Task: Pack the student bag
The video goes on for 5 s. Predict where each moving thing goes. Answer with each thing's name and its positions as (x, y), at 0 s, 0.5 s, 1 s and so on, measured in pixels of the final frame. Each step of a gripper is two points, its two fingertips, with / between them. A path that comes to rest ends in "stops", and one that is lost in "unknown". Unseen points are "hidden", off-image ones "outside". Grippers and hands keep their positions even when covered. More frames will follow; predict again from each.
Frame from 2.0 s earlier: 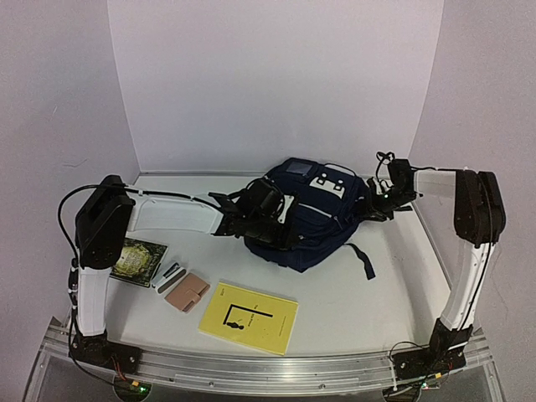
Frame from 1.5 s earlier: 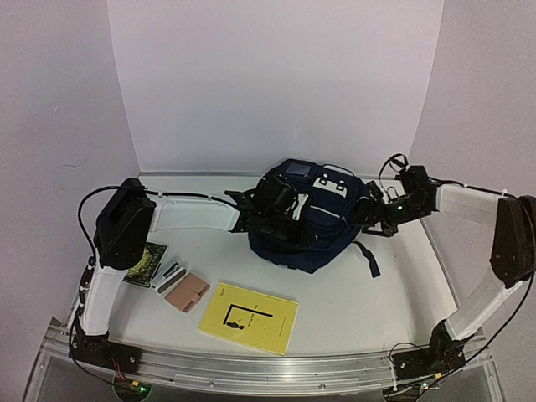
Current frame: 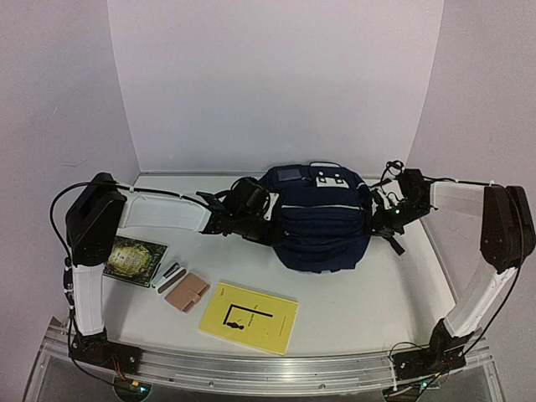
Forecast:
navy blue backpack: (317, 218) (318, 220) (319, 222) (318, 224) (315, 229) (314, 227) (313, 220) (313, 210) stops
yellow book: (249, 317) (249, 317) (249, 317) (249, 317) (249, 317) (249, 317) (249, 317) (249, 317) (248, 317) (247, 317) (234, 305)
left gripper: (286, 237)/(285, 240) (293, 240)/(292, 243) (298, 241)/(296, 245) (292, 240)/(290, 243) (266, 222)/(264, 226) (260, 202)/(259, 205) (247, 242)/(245, 244) (233, 296)/(229, 298) (225, 308)/(220, 311) (222, 309)/(217, 312) (207, 295)/(202, 300)
right gripper: (368, 226)/(371, 232) (339, 232)/(350, 240) (316, 241)/(336, 249) (321, 239)/(341, 252) (317, 236)/(343, 250) (306, 226)/(318, 234) (305, 247)/(312, 252) (307, 276)/(311, 279) (298, 301)/(303, 304) (287, 315)/(295, 319) (268, 309)/(279, 312)

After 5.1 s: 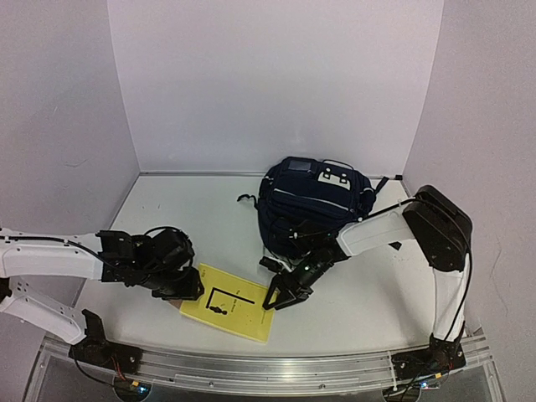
yellow book: (230, 302) (201, 294) (198, 292) (202, 285) (208, 277) (215, 268) (251, 286) (257, 265) (264, 191) (264, 164) (255, 179)
left gripper: (204, 291)/(198, 297) (185, 262)/(178, 269) (179, 283)/(166, 291) (182, 281)/(169, 290) (193, 268)/(184, 275) (204, 255)/(200, 259) (237, 270)/(234, 271) (233, 252)/(230, 254) (225, 204)/(221, 211) (239, 192)/(230, 205) (239, 193)/(233, 203)
right gripper: (264, 307)/(276, 309) (234, 296)/(243, 297) (232, 291)/(239, 292) (240, 284)/(246, 286) (254, 275)/(258, 277) (268, 265)/(271, 269) (266, 275)/(269, 278) (271, 249)/(274, 252) (282, 180)/(284, 185) (286, 160)/(288, 165) (285, 170)/(289, 177)

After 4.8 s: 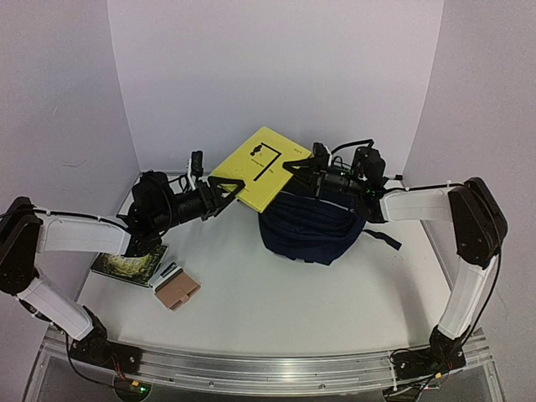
navy blue backpack: (313, 209) (313, 209) (313, 209) (313, 210) (306, 218) (298, 226) (302, 224) (306, 224) (307, 224) (309, 223) (314, 218)
yellow book: (261, 168) (248, 190) (238, 204) (233, 220) (247, 233) (271, 224) (290, 207) (299, 202) (301, 203) (297, 201) hidden
left gripper: (245, 183)/(237, 196) (233, 205)/(229, 212) (224, 219)/(221, 224) (218, 234)/(215, 238) (229, 243)/(226, 248) (258, 231)/(254, 236) (285, 211)/(281, 218) (286, 202)/(283, 208) (289, 197)/(285, 204) (262, 198)/(244, 217) (200, 225)/(170, 257)
right gripper: (283, 164)/(286, 169) (287, 176)/(292, 185) (295, 198)/(308, 212) (302, 206)/(317, 219) (302, 187)/(313, 198) (295, 178)/(306, 188) (290, 183)/(301, 193) (298, 183)/(308, 192) (300, 182)/(310, 191) (305, 184)/(315, 193) (310, 193)/(322, 201)

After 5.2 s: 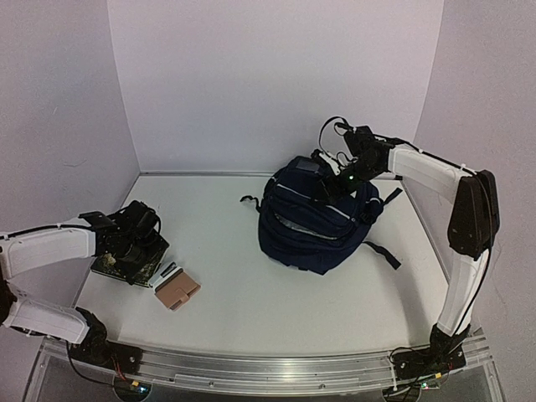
dark green illustrated book: (130, 260) (130, 260) (148, 235) (153, 230) (158, 227) (166, 224) (183, 221) (196, 219) (194, 223) (189, 234) (186, 245)
left gripper: (163, 245)/(131, 282) (146, 261)/(119, 299) (161, 237)/(142, 263) (152, 229)/(133, 255) (141, 222)/(122, 248) (145, 215)/(130, 234) (162, 216)/(151, 228) (176, 218)/(165, 228) (173, 220)/(162, 230) (165, 226)/(154, 238) (166, 233)/(150, 249)
right gripper: (312, 199)/(325, 206) (289, 202)/(304, 207) (283, 199)/(298, 204) (251, 210)/(262, 214) (217, 221)/(222, 226) (208, 229)/(214, 233) (212, 227)/(218, 232) (215, 223)/(221, 231) (215, 226)/(222, 234) (213, 238)/(223, 245) (211, 254)/(221, 261)

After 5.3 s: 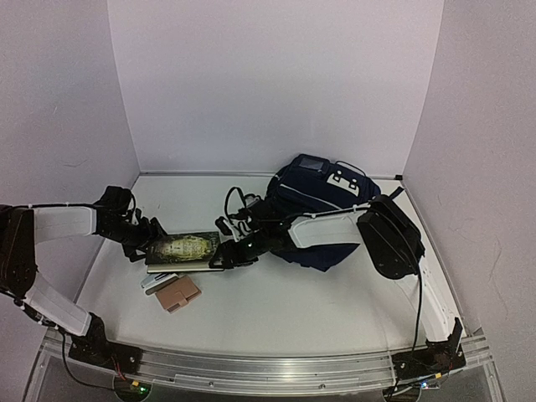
dark green illustrated book: (183, 251) (185, 248) (186, 245) (187, 242) (189, 237) (205, 231) (233, 250) (253, 238) (266, 183) (270, 147) (262, 160)
left gripper: (167, 237)/(147, 255) (165, 238)/(148, 254) (162, 240)/(149, 253) (160, 241)/(151, 251) (162, 229)/(155, 236) (176, 213)/(172, 219) (204, 221)/(201, 225) (218, 222)/(215, 229) (220, 198)/(214, 214) (232, 184)/(227, 203) (242, 176)/(240, 193)
right gripper: (209, 263)/(219, 269) (210, 258)/(220, 264) (210, 253)/(222, 260) (210, 249)/(223, 255) (219, 242)/(225, 248) (244, 233)/(248, 238) (263, 241)/(267, 246) (270, 227)/(274, 230) (284, 177)/(288, 182) (289, 145)/(293, 151) (281, 158)/(286, 164)

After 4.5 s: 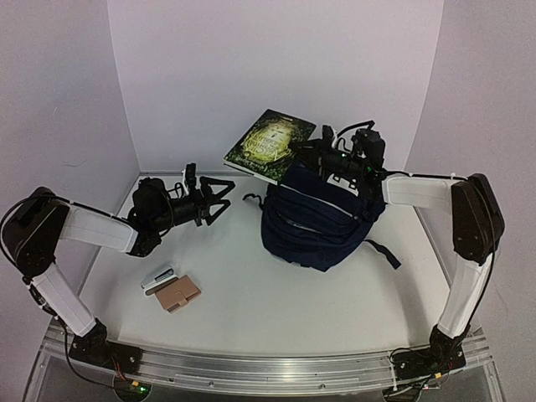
navy blue backpack: (321, 212) (321, 212) (321, 212) (321, 212) (321, 213) (314, 221) (306, 226) (303, 228) (307, 230) (313, 231) (319, 233)
yellow book: hidden hidden hidden hidden hidden (302, 200) hidden hidden hidden hidden (308, 218)
dark green illustrated book: (270, 147) (262, 161) (255, 177) (240, 195) (226, 214) (247, 226) (279, 216) (287, 212) (298, 214) (312, 218) (326, 221)
left gripper: (234, 183)/(229, 203) (242, 176)/(240, 192) (241, 196)/(236, 205) (225, 212)/(220, 221) (211, 229)/(206, 237) (229, 239)/(222, 247) (267, 222)/(261, 230) (279, 211)/(272, 221) (271, 206)/(260, 218) (260, 200)/(245, 213) (249, 194)/(230, 209)
right gripper: (288, 145)/(292, 151) (281, 159)/(285, 165) (283, 170)/(291, 186) (295, 187)/(304, 202) (306, 201)/(317, 214) (306, 180)/(316, 191) (295, 180)/(306, 190) (291, 184)/(302, 194) (302, 193)/(312, 202) (317, 203)/(327, 211) (332, 213)/(342, 220)

